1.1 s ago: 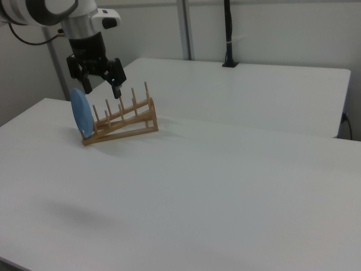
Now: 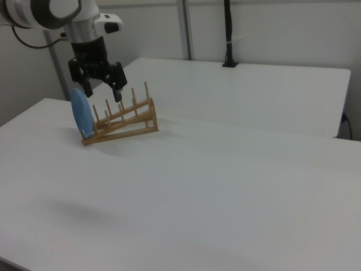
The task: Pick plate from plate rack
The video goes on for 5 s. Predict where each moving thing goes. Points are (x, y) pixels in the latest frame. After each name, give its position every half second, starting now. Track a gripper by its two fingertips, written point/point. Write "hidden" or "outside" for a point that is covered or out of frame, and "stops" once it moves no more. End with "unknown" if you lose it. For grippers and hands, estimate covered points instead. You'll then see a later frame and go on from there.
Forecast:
blue plate: (82, 113) (82, 113) (82, 113) (82, 113) (82, 113) (82, 113) (82, 111) (80, 107) (80, 97) (82, 85) (90, 105)
gripper: (119, 101)/(92, 97) (120, 99)/(91, 99) (103, 95)/(74, 97) (94, 81)/(72, 84) (94, 96)/(75, 99) (92, 103)/(76, 106) (90, 106)/(82, 106) (88, 105)/(87, 106) (85, 92)/(84, 93) (89, 85)/(88, 85) (103, 89)/(101, 89)

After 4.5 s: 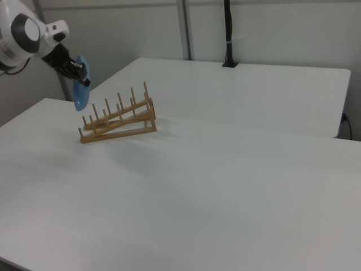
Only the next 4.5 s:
blue plate: (81, 84) (90, 104) (98, 126) (111, 153) (126, 169) (140, 184) (145, 189) (146, 189) (148, 189) (152, 190)
gripper: (89, 85)/(88, 85) (102, 89)/(100, 89) (126, 119)/(124, 119) (141, 158)/(139, 157) (159, 174)/(157, 173) (169, 192)/(167, 191) (174, 199)/(166, 196) (187, 187)/(162, 176) (162, 139)/(142, 125) (119, 106)/(102, 93)

